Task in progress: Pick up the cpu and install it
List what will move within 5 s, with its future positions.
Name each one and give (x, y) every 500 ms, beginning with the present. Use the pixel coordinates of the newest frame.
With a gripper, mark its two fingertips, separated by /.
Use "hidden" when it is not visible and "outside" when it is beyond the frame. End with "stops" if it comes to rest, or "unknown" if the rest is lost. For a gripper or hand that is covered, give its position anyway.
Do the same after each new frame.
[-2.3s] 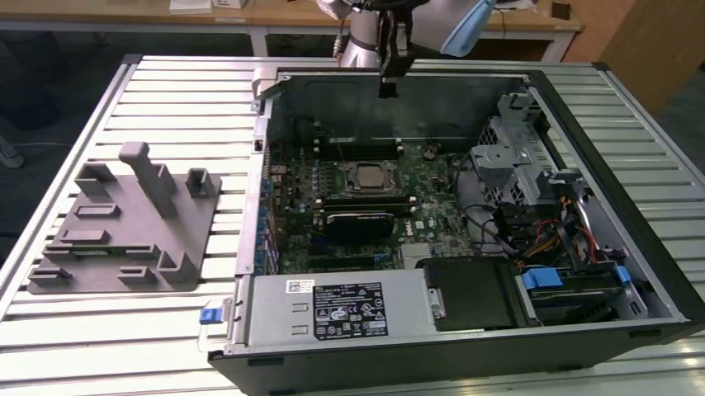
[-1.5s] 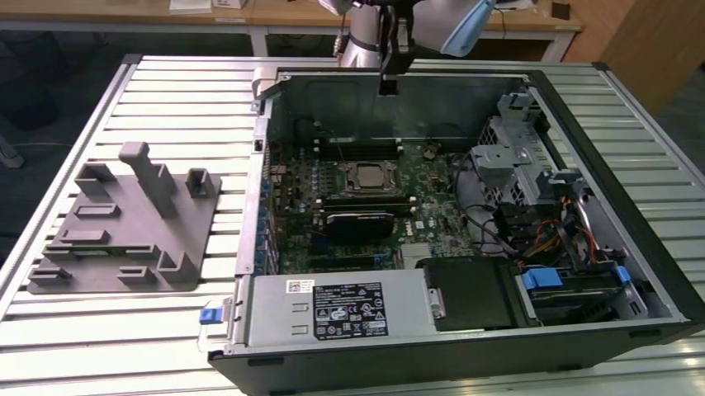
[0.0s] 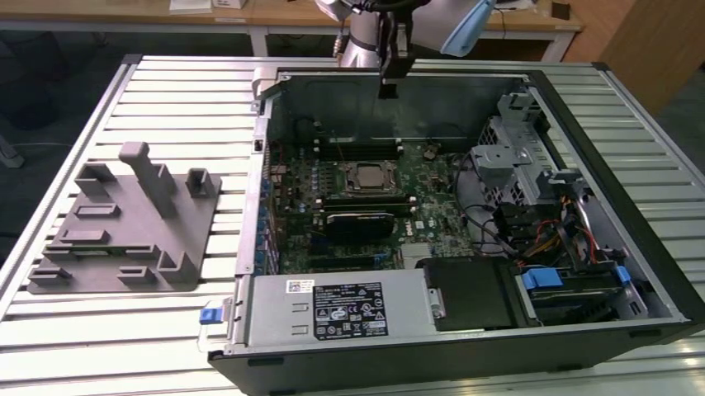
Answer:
gripper: (386, 97)/(386, 96) (386, 98)/(386, 98) (385, 99)/(385, 99) (385, 101)/(385, 100) (385, 104)/(385, 104) (384, 108)/(384, 108) (384, 113)/(384, 113) (383, 118)/(383, 118) (383, 124)/(383, 124) (382, 128)/(382, 127) (382, 132)/(382, 131)

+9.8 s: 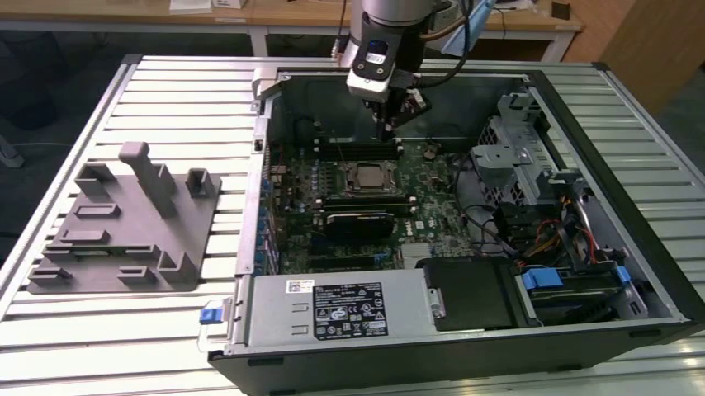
gripper: (384, 139)/(384, 139) (384, 139)/(384, 139) (384, 140)/(384, 139) (384, 140)/(384, 140) (383, 142)/(383, 142) (383, 144)/(382, 144) (382, 147)/(381, 146) (380, 149)/(380, 149) (379, 152)/(379, 152) (378, 155)/(378, 155) (377, 158)/(377, 158)

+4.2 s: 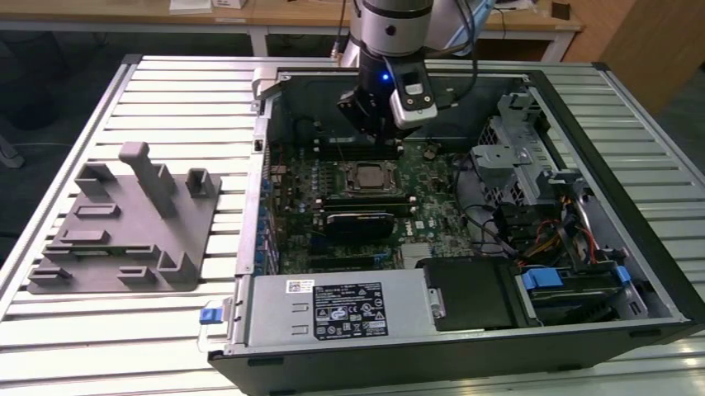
gripper: (379, 153)/(379, 153) (378, 156)/(377, 156) (376, 159)/(376, 159) (375, 162)/(375, 162) (374, 166)/(373, 166) stops

